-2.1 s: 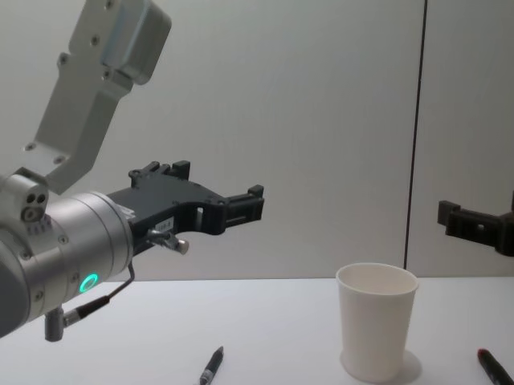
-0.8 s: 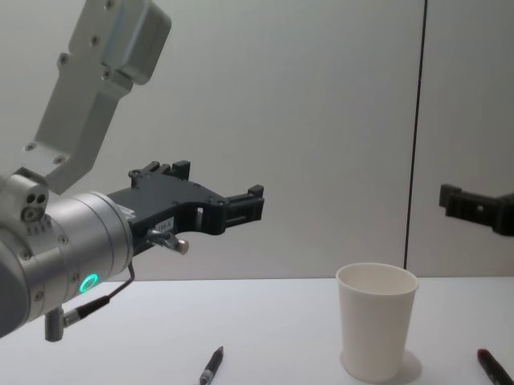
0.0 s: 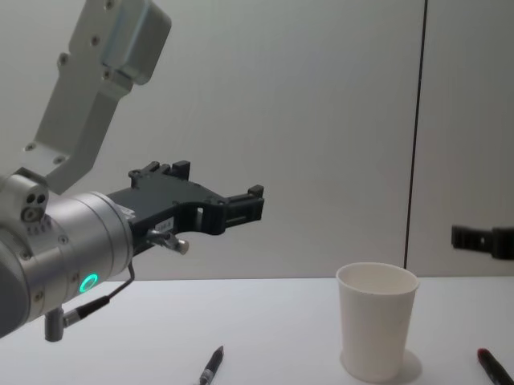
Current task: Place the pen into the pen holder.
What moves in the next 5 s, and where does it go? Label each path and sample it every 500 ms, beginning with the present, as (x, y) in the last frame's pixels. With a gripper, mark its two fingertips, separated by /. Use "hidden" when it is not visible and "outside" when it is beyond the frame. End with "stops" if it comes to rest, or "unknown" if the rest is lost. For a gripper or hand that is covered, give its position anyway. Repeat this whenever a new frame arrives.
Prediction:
black marker with red ends: (499, 372) (499, 372) (499, 372) (499, 372) (499, 372) (497, 373) (493, 375) (501, 367) (498, 323) (479, 266) (452, 204)
right gripper: (457, 237)/(512, 233) (480, 298)/(512, 295) (496, 338)/(512, 337) (483, 351)/(512, 351) (467, 359)/(512, 358) (469, 365)/(512, 364) (482, 369)/(503, 368) (489, 360)/(502, 357) (482, 309)/(495, 305) (460, 246)/(475, 242) (432, 179)/(448, 174)

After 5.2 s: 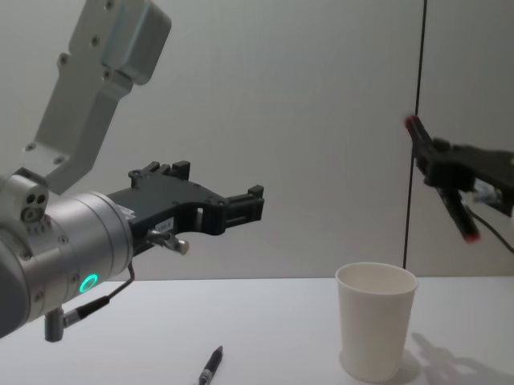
black marker with red ends: (442, 180) (398, 153) (375, 175) (364, 207) (366, 246) (369, 285) (370, 309) stops
right gripper: (421, 152)/(438, 147) (378, 128)/(396, 121) (354, 151)/(371, 145) (338, 168)/(360, 161) (326, 168)/(361, 159) (314, 168)/(362, 157) (320, 158)/(377, 147) (349, 132)/(412, 126) (402, 130)/(470, 128) (455, 147)/(508, 147) (480, 157)/(512, 159)

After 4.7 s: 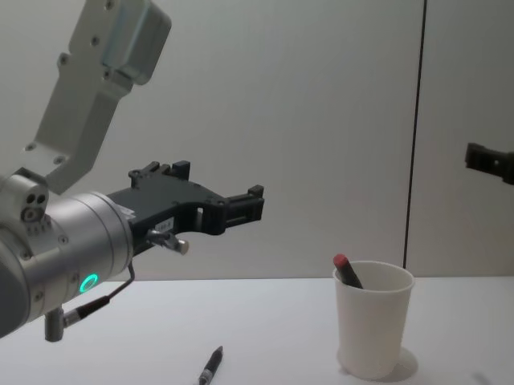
left gripper: (182, 167)/(256, 192) (183, 168)/(257, 193) (185, 206)/(256, 227) (187, 244)/(255, 261) (178, 292)/(243, 306) (161, 338)/(225, 352) (155, 363)/(219, 378) (161, 373)/(224, 381) (167, 383)/(229, 383) (162, 383)/(222, 383) (167, 383)/(205, 383)
right gripper: (472, 154)/(512, 155) (486, 160)/(512, 161) (488, 161)/(512, 163) stops

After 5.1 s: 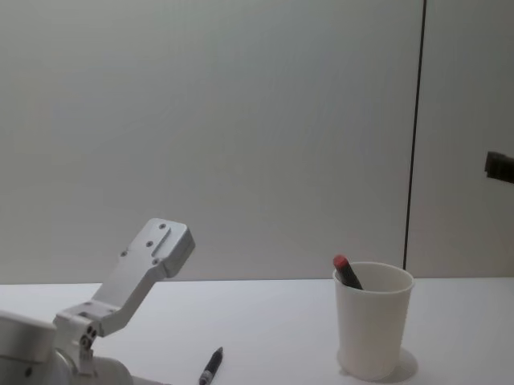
black ballpoint pen: (208, 374) (216, 376) (215, 366) (195, 319) (181, 248) (200, 184) (246, 144) (291, 104) (333, 71) (361, 67) (372, 65)
left gripper: (169, 383)/(201, 383) (190, 383)/(202, 383) (193, 376)/(205, 377) (176, 327)/(192, 333) (164, 254)/(181, 261) (181, 193)/(198, 199) (221, 159)/(238, 166) (262, 124)/(278, 132) (299, 96)/(315, 104) (326, 90)/(342, 100) (336, 88)/(352, 98)
right gripper: (492, 163)/(512, 164) (492, 163)/(512, 164) (492, 163)/(512, 164) (492, 163)/(512, 164) (492, 163)/(512, 164) (492, 163)/(512, 164) (492, 163)/(512, 164) (492, 163)/(512, 164) (487, 159)/(512, 161) (466, 139)/(512, 145) (448, 99)/(509, 107)

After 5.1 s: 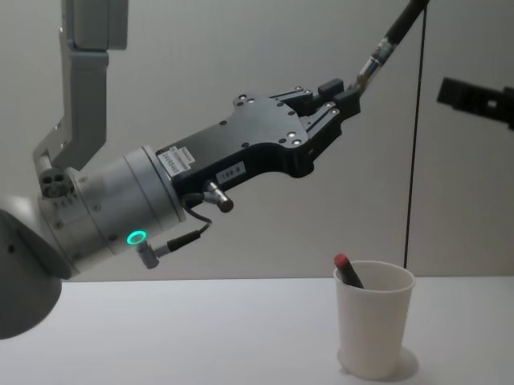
black ballpoint pen: (373, 64) (374, 64) (375, 65) (375, 65) (375, 65) (375, 65) (377, 61) (383, 56) (396, 70) (418, 106) (439, 142)
left gripper: (337, 87)/(353, 98) (339, 87)/(355, 98) (339, 87)/(355, 98) (340, 87)/(356, 99) (340, 87)/(356, 99) (339, 86)/(358, 100) (335, 84)/(365, 103) (327, 79)/(378, 111) (322, 76)/(382, 115) stops
right gripper: (444, 90)/(508, 98) (437, 57)/(491, 75) (428, 26)/(473, 56) (413, 2)/(452, 41) (391, 4)/(415, 31) (392, 7)/(407, 24) (397, 6)/(409, 17) (402, 1)/(414, 13) (412, 18)/(425, 27) (427, 62)/(442, 67) (442, 107)/(459, 107)

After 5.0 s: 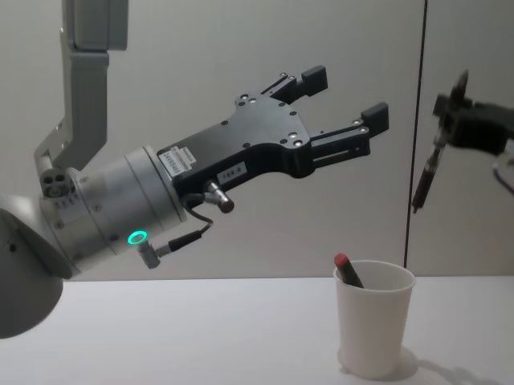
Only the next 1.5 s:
black ballpoint pen: (439, 142) (417, 202) (394, 262) (381, 298)
right gripper: (442, 107)/(459, 107) (418, 138)/(448, 138) (394, 170)/(437, 169) (380, 189)/(430, 187)

